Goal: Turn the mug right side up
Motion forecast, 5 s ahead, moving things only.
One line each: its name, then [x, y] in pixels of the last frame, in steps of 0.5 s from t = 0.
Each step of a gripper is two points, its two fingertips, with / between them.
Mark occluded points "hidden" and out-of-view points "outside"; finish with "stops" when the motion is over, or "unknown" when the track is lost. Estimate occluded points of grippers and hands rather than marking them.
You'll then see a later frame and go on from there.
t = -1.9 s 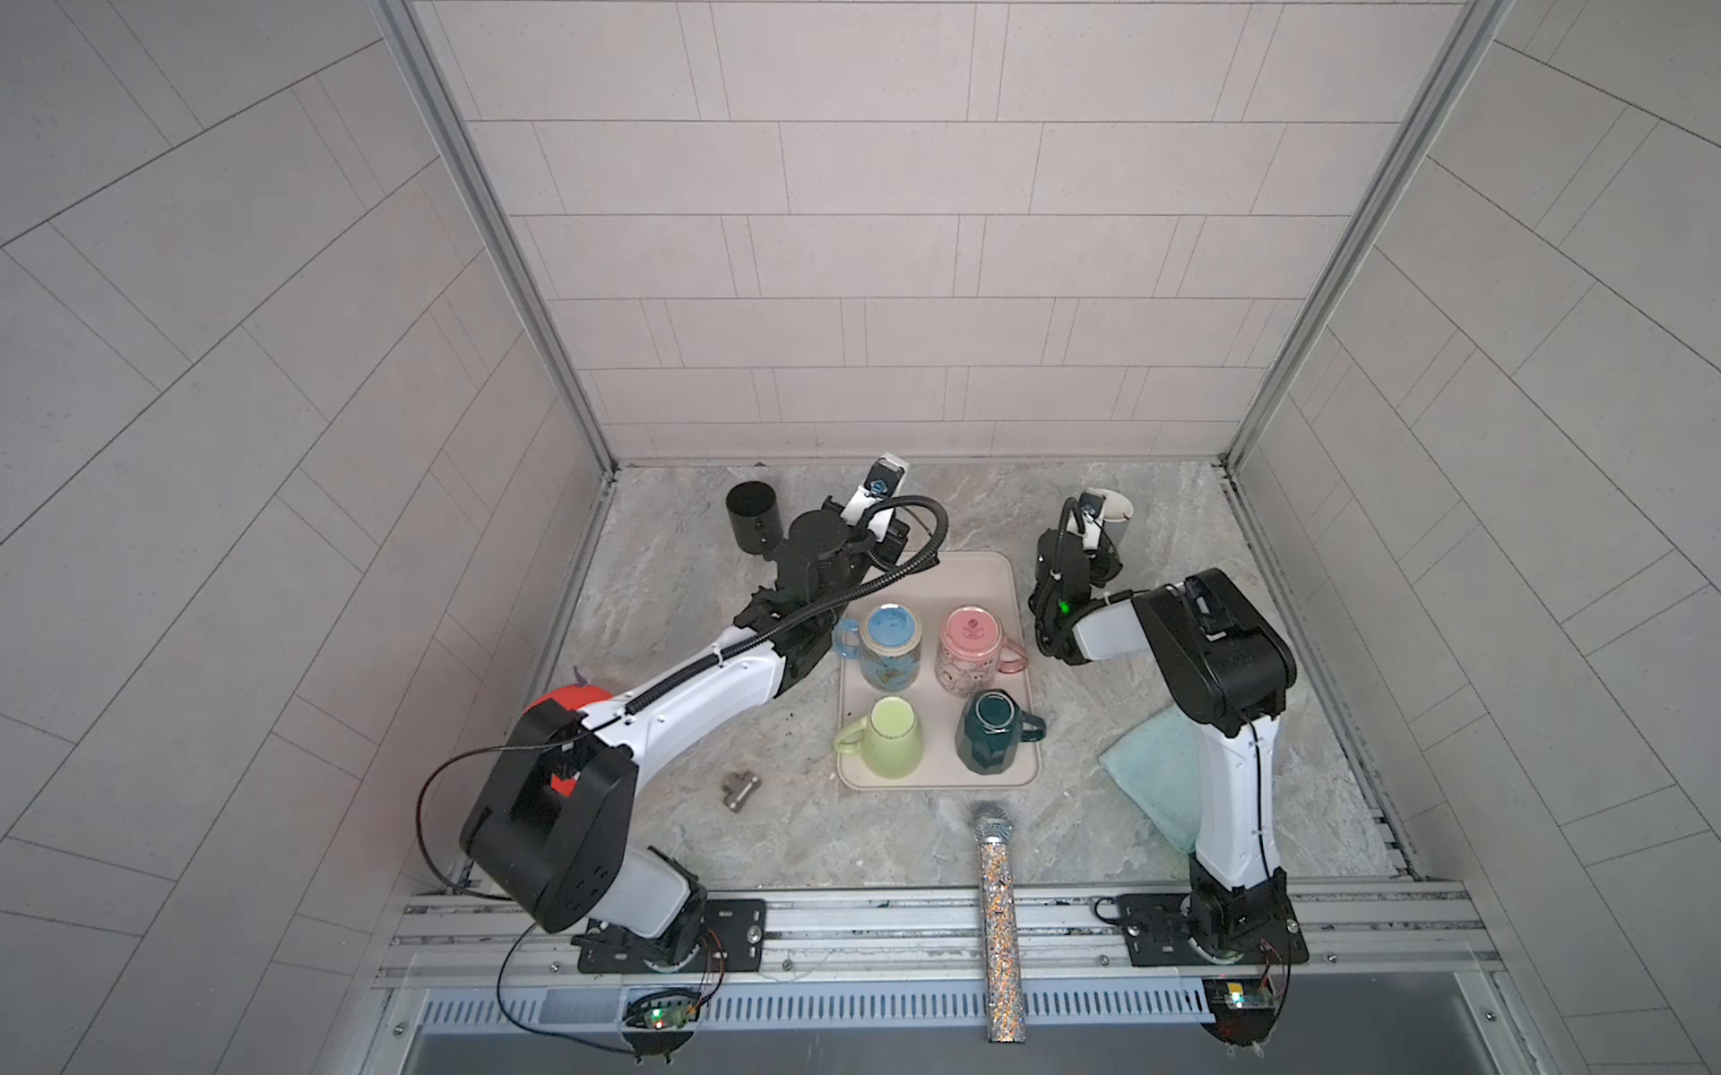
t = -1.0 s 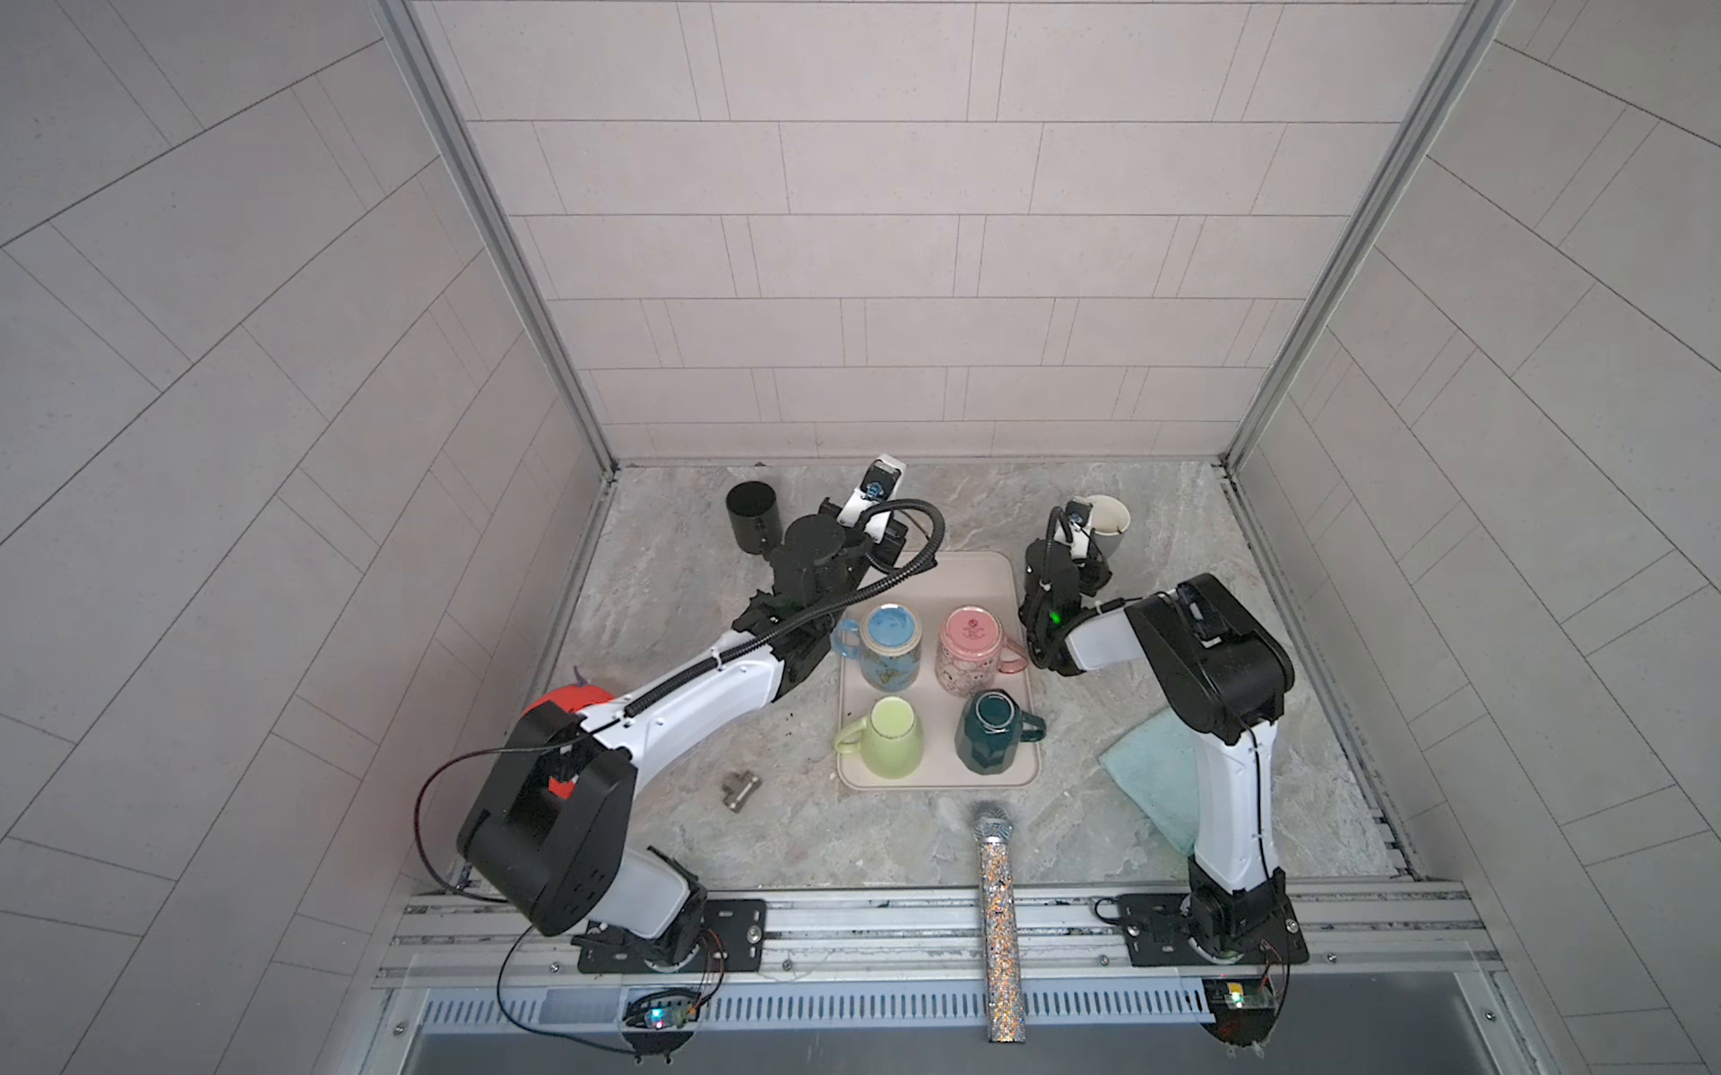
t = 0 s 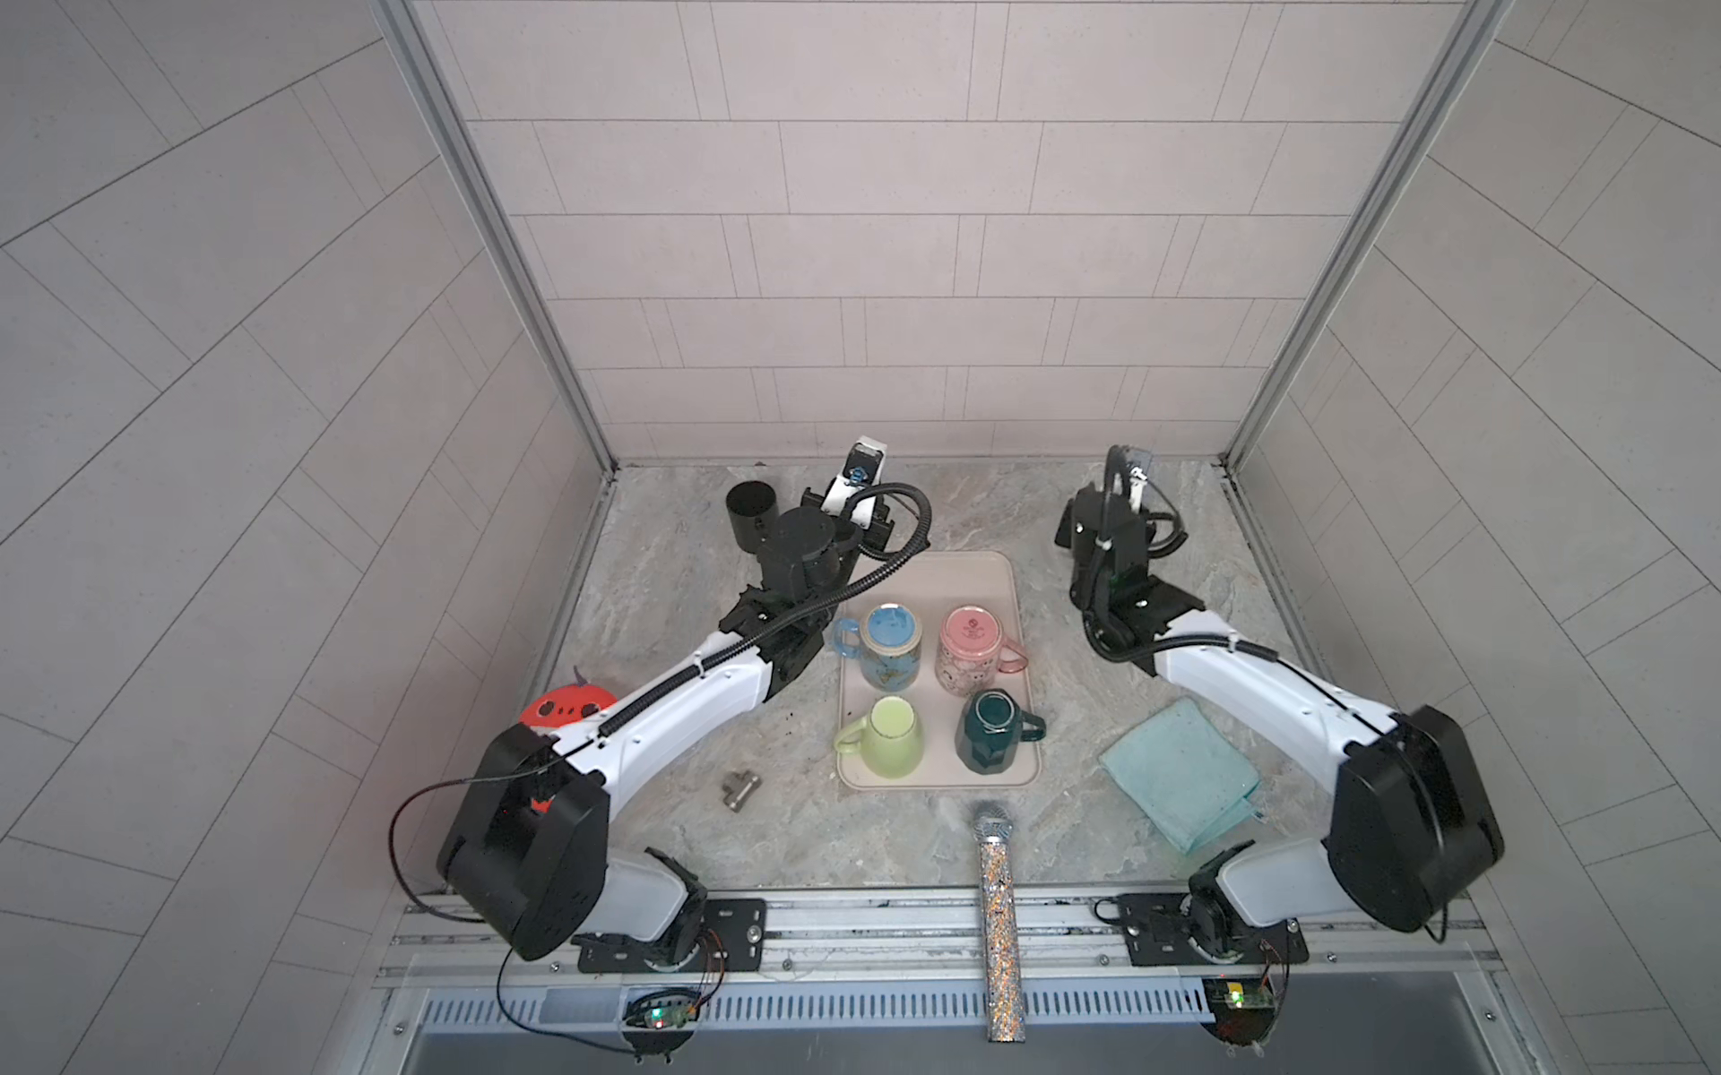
pink mug: [973, 650] [973, 650] [973, 650] [973, 650] [973, 650] [974, 653] [977, 665] [978, 671] [975, 651] [972, 612] [968, 572]
left gripper: [809, 486]/[887, 508] [764, 470]/[826, 472] [758, 480]/[803, 492] [764, 488]/[798, 507] [773, 492]/[801, 513] [779, 494]/[803, 519] [775, 494]/[799, 519] [772, 494]/[796, 519] [773, 493]/[797, 518] [778, 487]/[800, 513] [783, 481]/[804, 508]
right gripper: [1062, 513]/[1105, 540] [1062, 556]/[1105, 583] [1038, 595]/[1068, 638] [1021, 615]/[1044, 664] [1011, 624]/[1032, 670] [1004, 633]/[1021, 673] [1006, 638]/[1017, 663] [1006, 637]/[1012, 650] [993, 609]/[999, 617] [973, 562]/[978, 570] [952, 516]/[957, 524]

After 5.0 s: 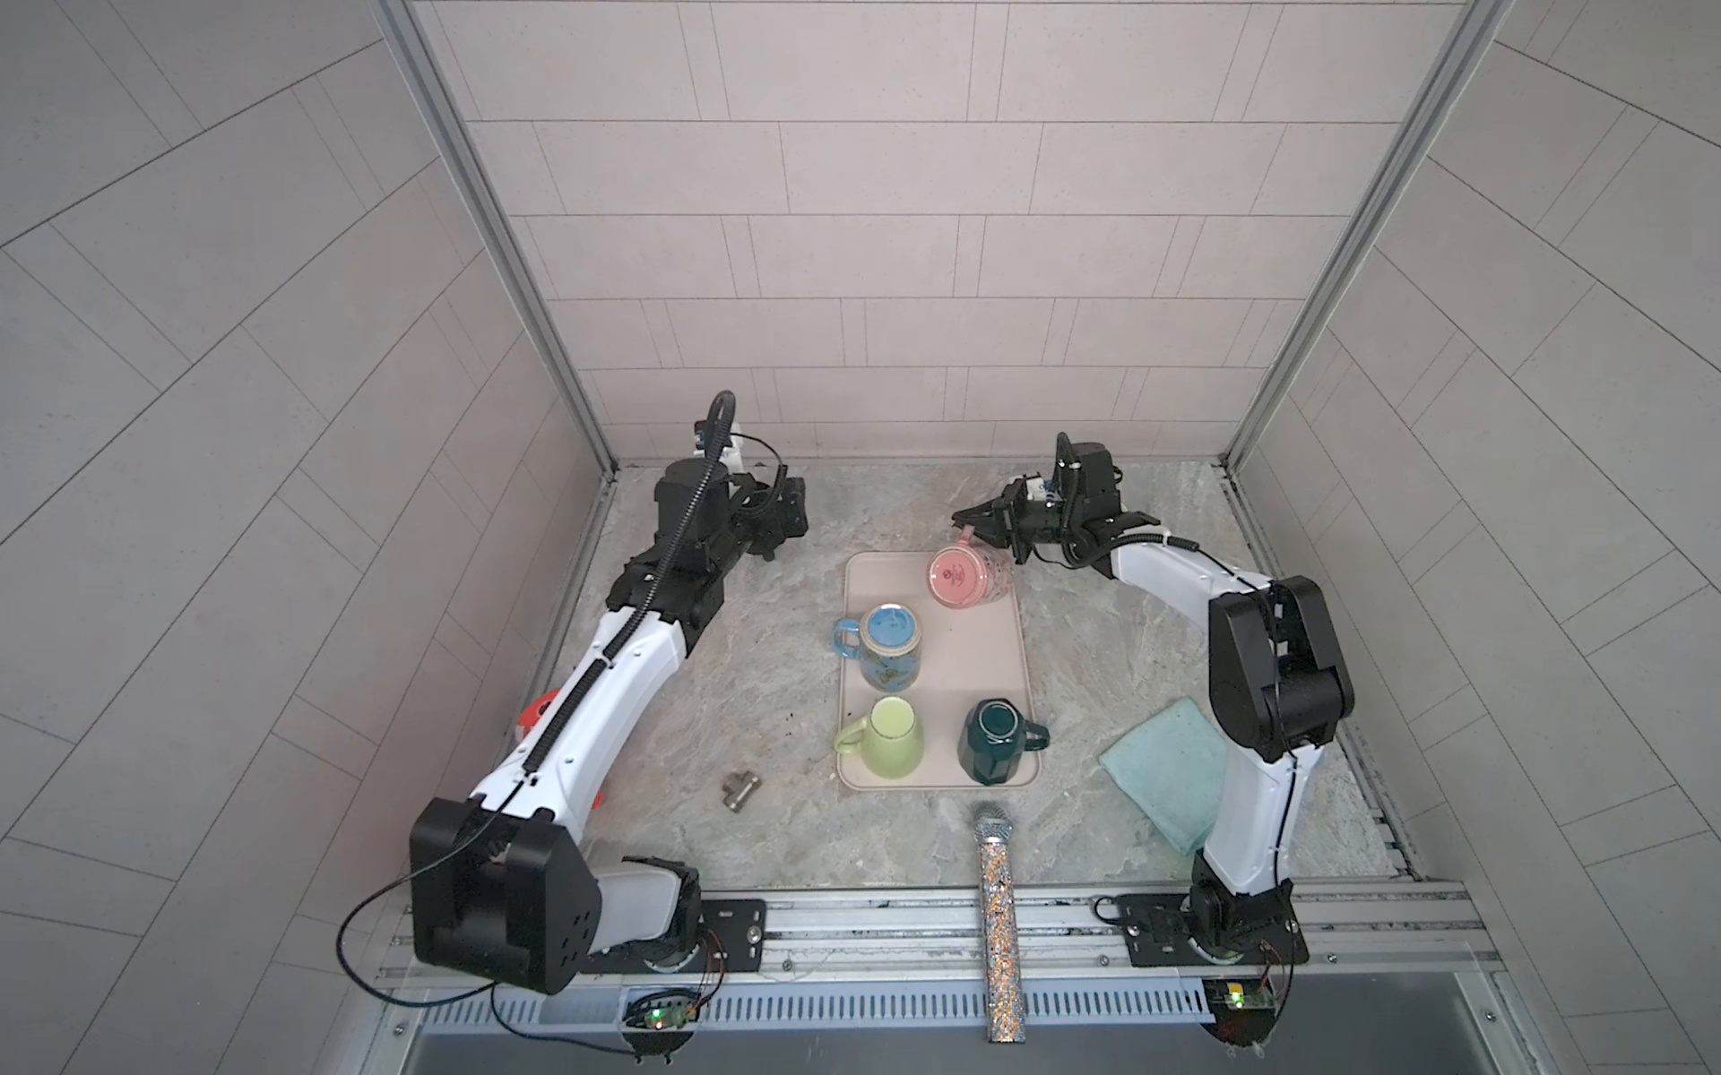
pink mug: [968, 572] [957, 562] [956, 543] [962, 545] [959, 542] [954, 540] [952, 536] [951, 528] [948, 520] [939, 512] [930, 504]
left gripper: [783, 481]/[804, 508] [828, 434]/[829, 470] [878, 435]/[870, 455] [906, 468]/[897, 485] [916, 485]/[908, 505] [920, 493]/[913, 514] [922, 498]/[917, 515] [922, 499]/[919, 510] [919, 492]/[916, 503] [914, 482]/[912, 493] [910, 472]/[907, 483]
right gripper: [952, 516]/[957, 524] [922, 514]/[928, 520] [903, 531]/[908, 539] [910, 547]/[915, 553] [902, 542]/[907, 548] [893, 540]/[899, 546] [887, 540]/[893, 545] [887, 536]/[892, 541] [885, 527]/[890, 532] [886, 513]/[891, 520] [887, 500]/[893, 508]

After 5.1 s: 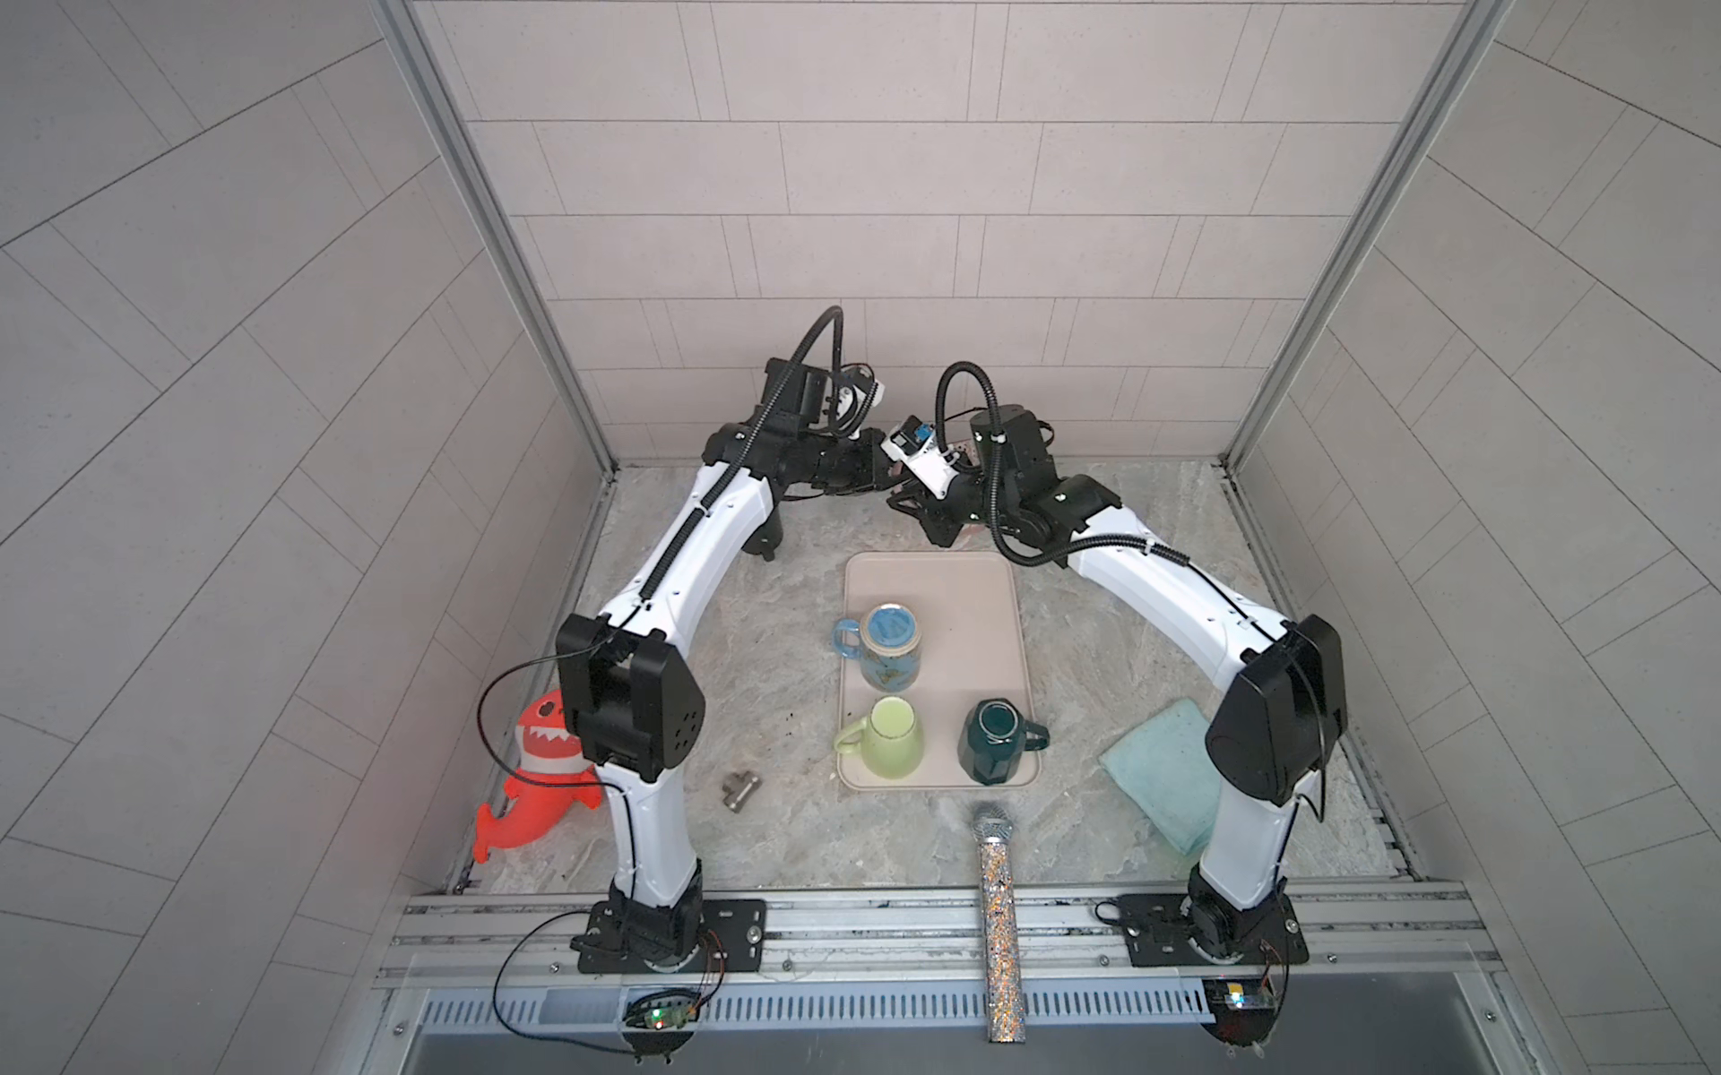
pink mug: [928, 503] [922, 503] [922, 504] [917, 507] [901, 500] [863, 511] [842, 494] [830, 496] [830, 489] [833, 499] [831, 505]
left gripper: [909, 470]/[906, 481] [904, 470]/[901, 481] [904, 472]/[901, 483] [903, 477]/[900, 488] [887, 473]/[885, 484] [858, 492]/[858, 505] [836, 494]/[844, 500] [828, 506]/[839, 508] [832, 503]/[843, 506] [842, 514]/[854, 518] [842, 519]/[860, 527]
right gripper: [887, 497]/[893, 505] [885, 497]/[890, 503] [887, 497]/[892, 504] [901, 495]/[904, 509] [928, 486]/[930, 500] [949, 494]/[949, 505] stops

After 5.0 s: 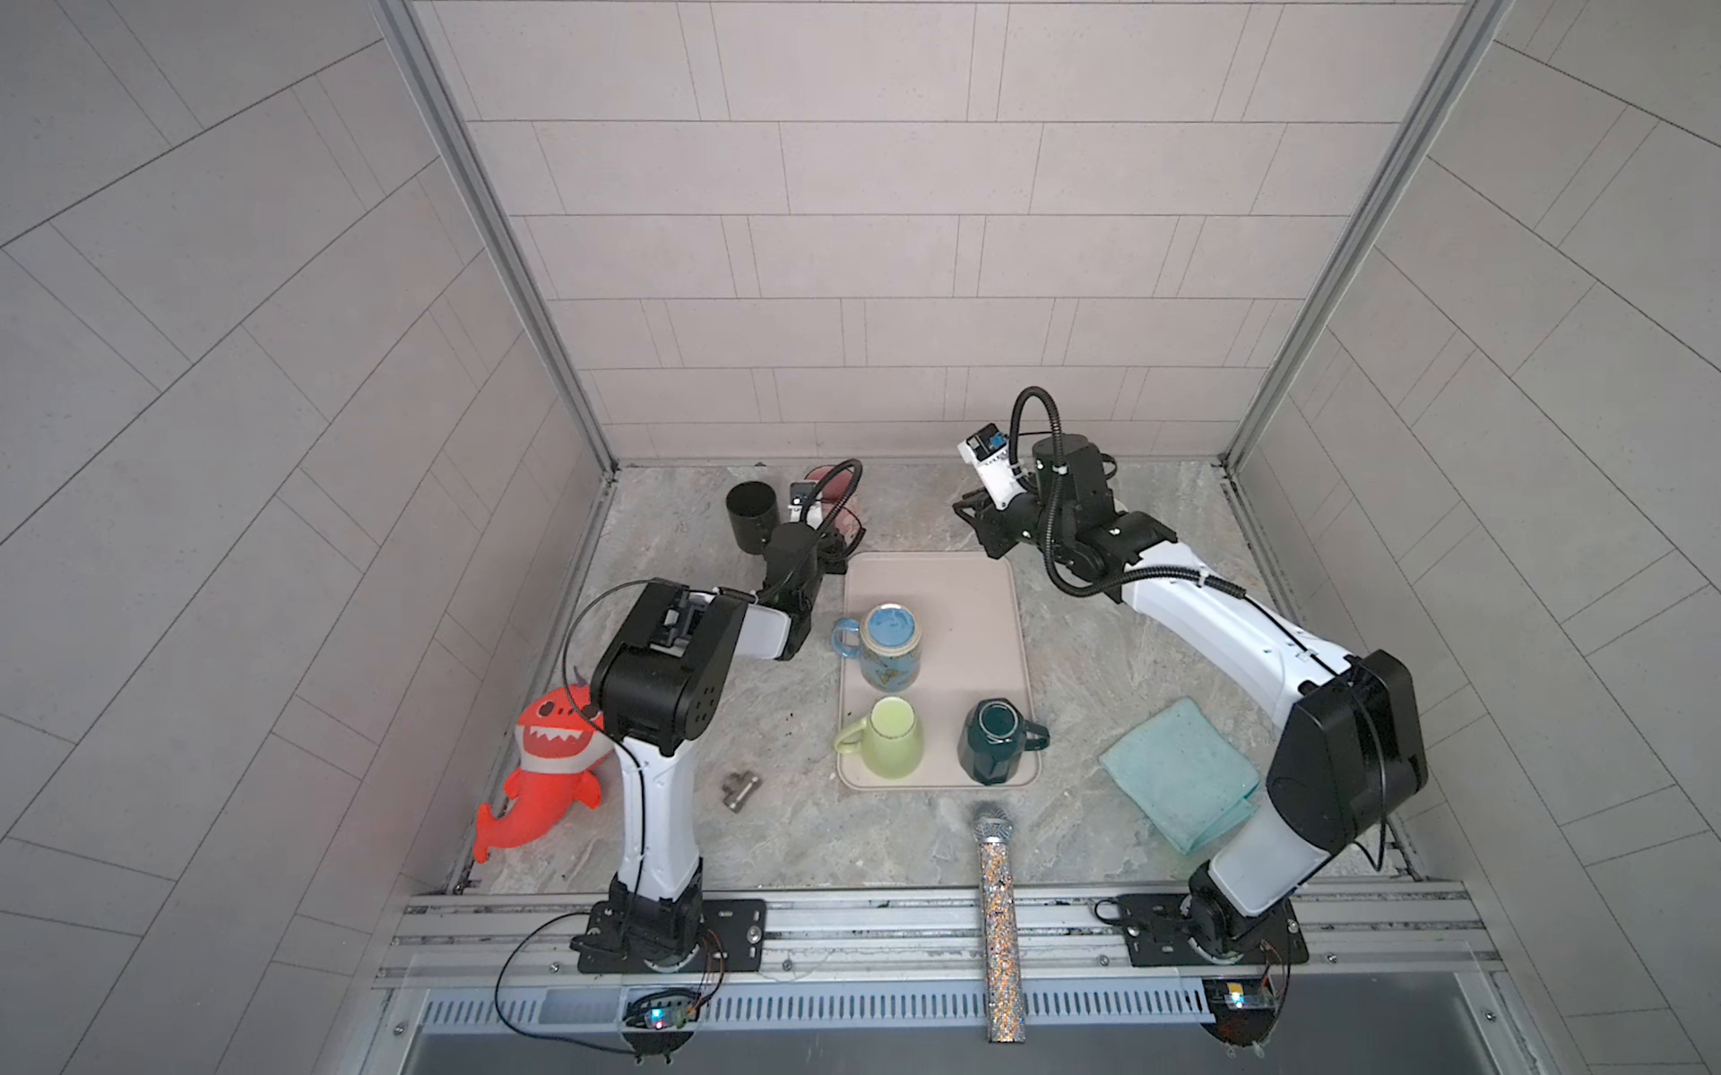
left gripper: [842, 519]/[860, 527] [815, 516]/[858, 524] [789, 505]/[847, 514] [764, 507]/[828, 516] [777, 526]/[819, 545] [788, 570]/[811, 607] [831, 618]/[807, 666] [836, 602]/[817, 658] [852, 594]/[844, 650] stops
right gripper: [955, 500]/[955, 511] [955, 500]/[955, 511] [962, 510]/[962, 521] [969, 534]/[970, 545] [973, 553]/[975, 563] [963, 563]/[965, 574] [957, 570]/[957, 580] stops

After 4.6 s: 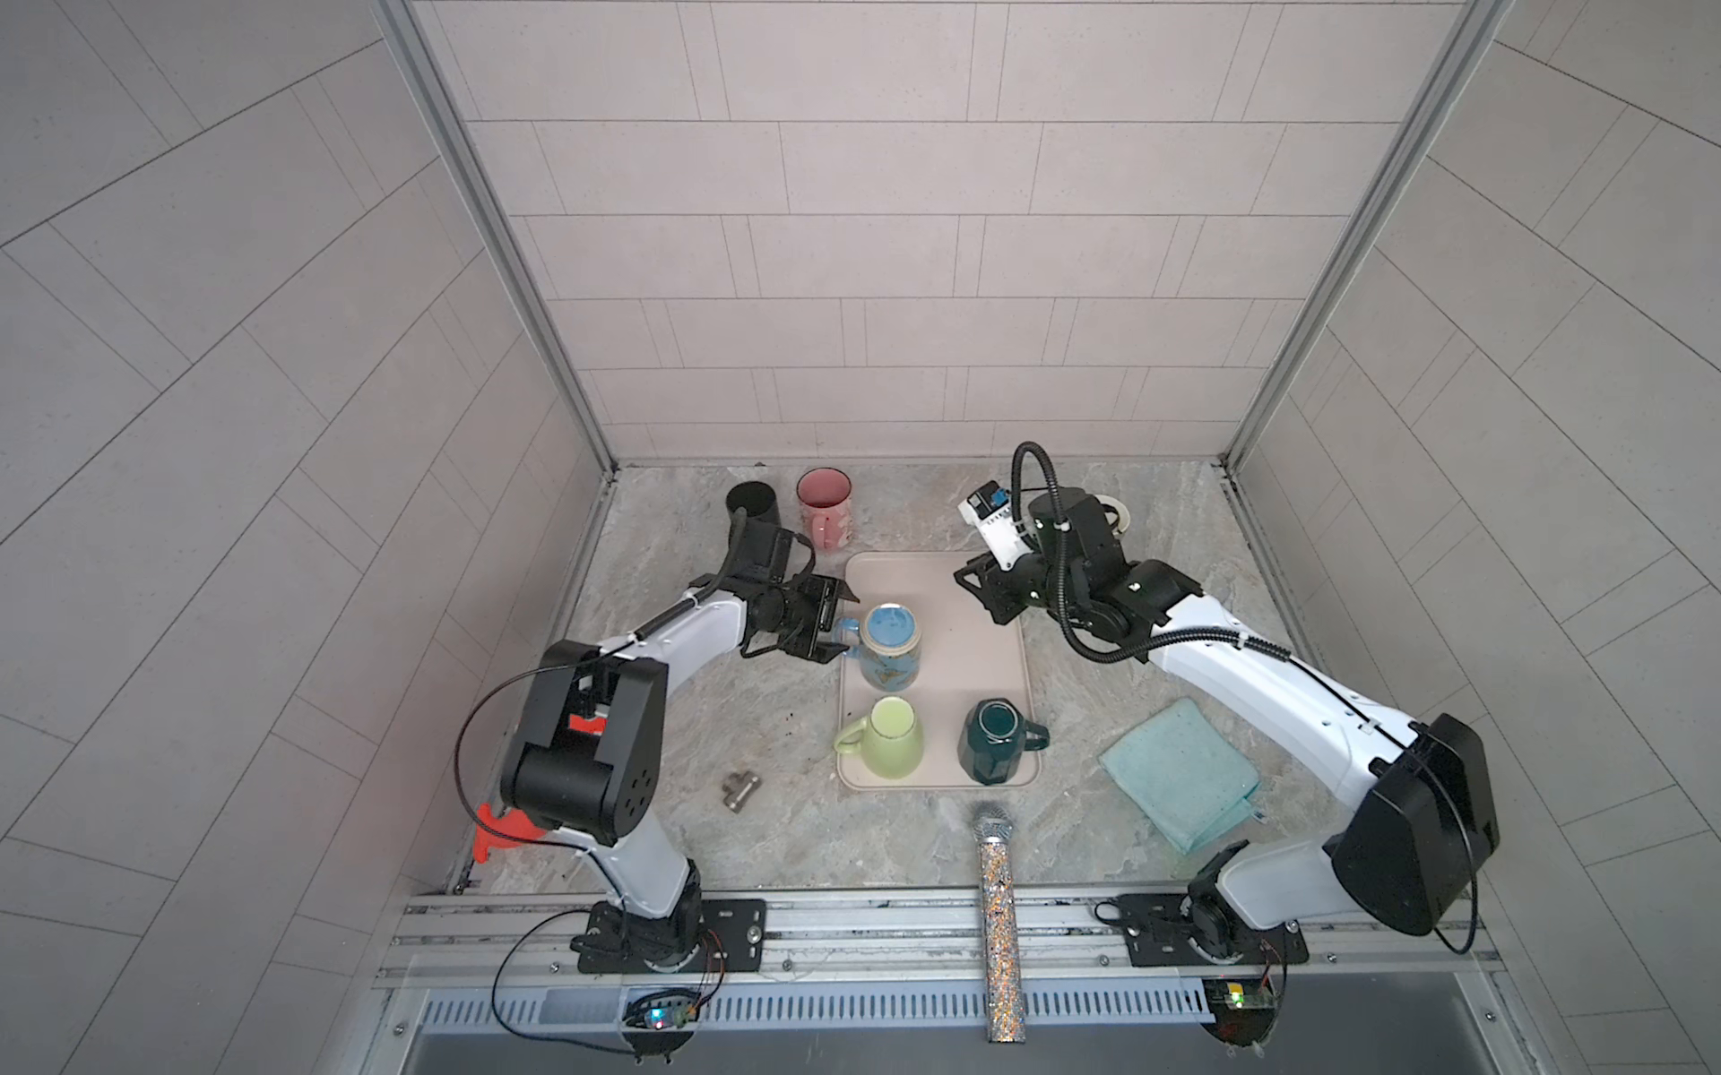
blue patterned mug: [885, 645] [886, 647] [887, 649] [888, 650] [891, 647] [893, 638] [895, 621] [909, 605] [913, 571] [913, 542] [918, 518]
left gripper: [860, 597]/[850, 648] [861, 604]/[853, 644] [862, 612]/[855, 640] [863, 618]/[858, 636] [864, 614]/[861, 630] [870, 602]/[864, 618] [874, 583]/[869, 599] [890, 562]/[885, 572] [907, 539]/[908, 549] [906, 527]/[915, 535] [916, 516]/[927, 523]
right gripper: [955, 570]/[955, 580] [954, 572]/[954, 582] [953, 574]/[953, 584] [952, 575]/[952, 586] [952, 575]/[952, 586] [954, 575]/[954, 586] [963, 575]/[963, 586] [968, 572]/[971, 583] [978, 533]/[979, 543] [974, 504]/[976, 515] [958, 496]/[959, 508]

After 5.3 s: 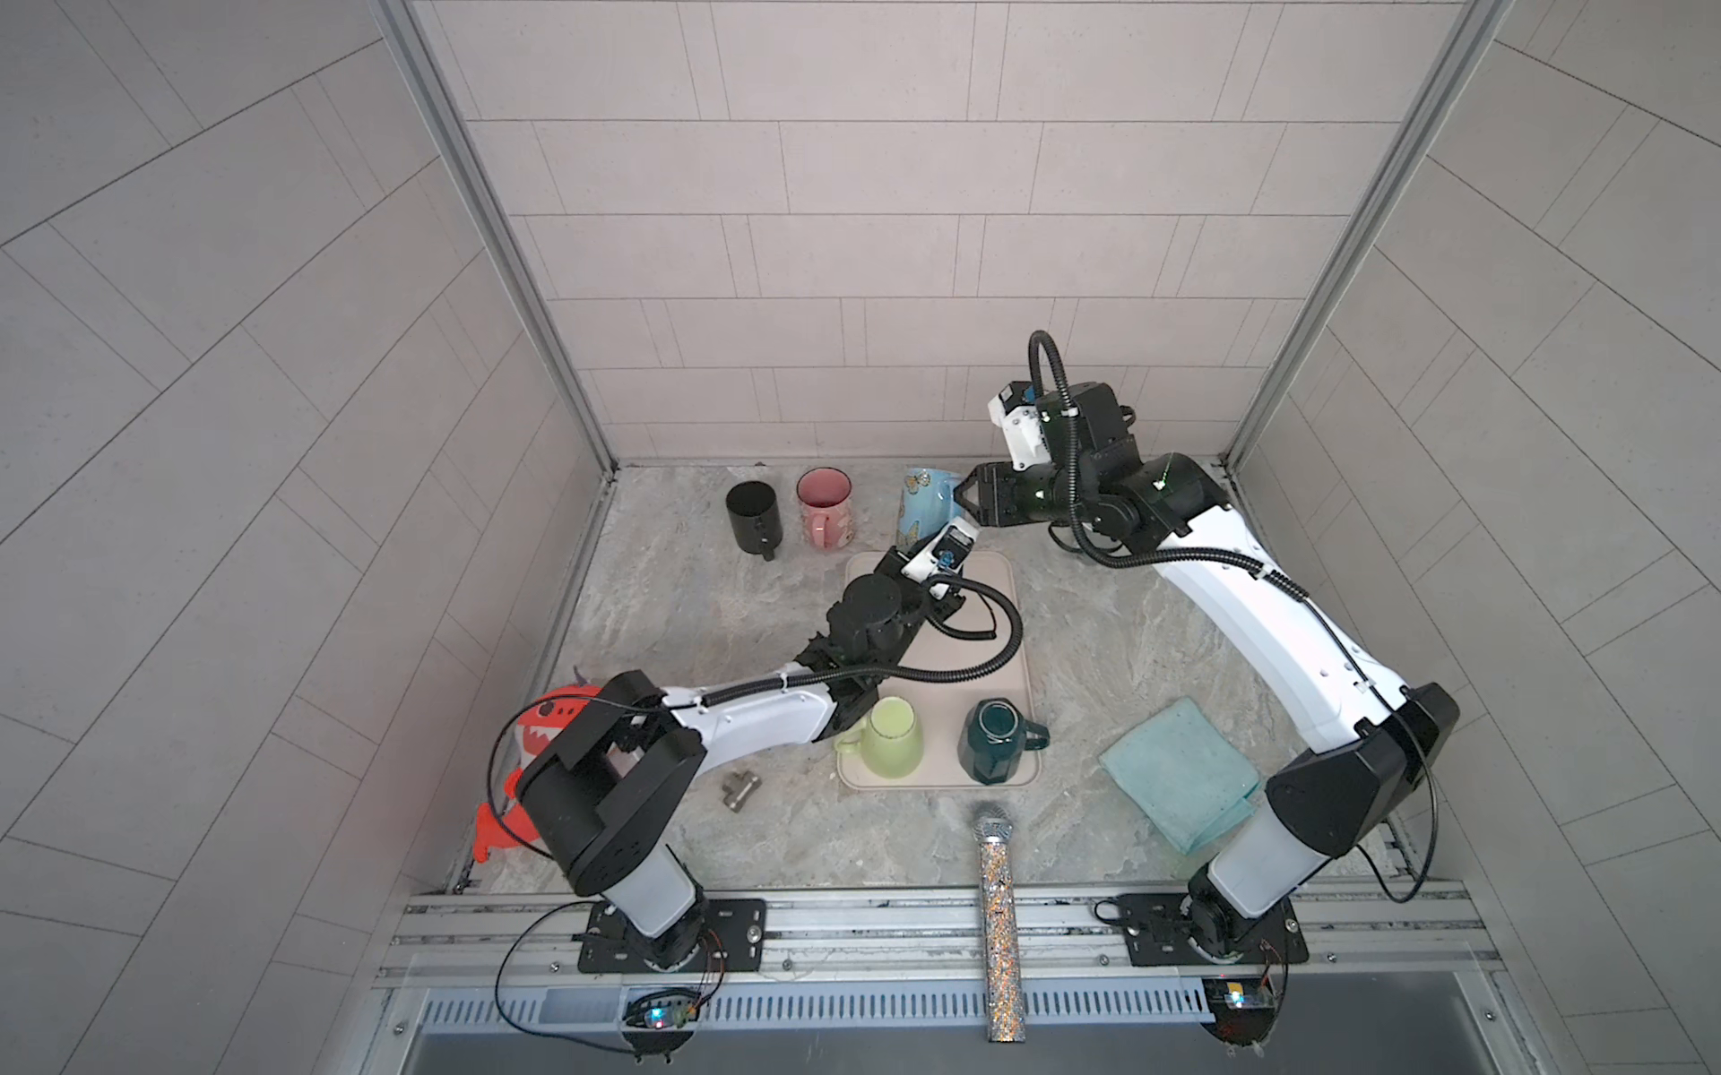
left gripper: [944, 524]/[955, 529] [952, 522]/[963, 528] [958, 522]/[969, 527] [960, 521]/[973, 526] [961, 516]/[980, 524] [965, 516]/[984, 524] [967, 515]/[985, 524] [965, 513]/[982, 524] [959, 511]/[981, 524] [955, 508]/[981, 524] [890, 492]/[929, 504]

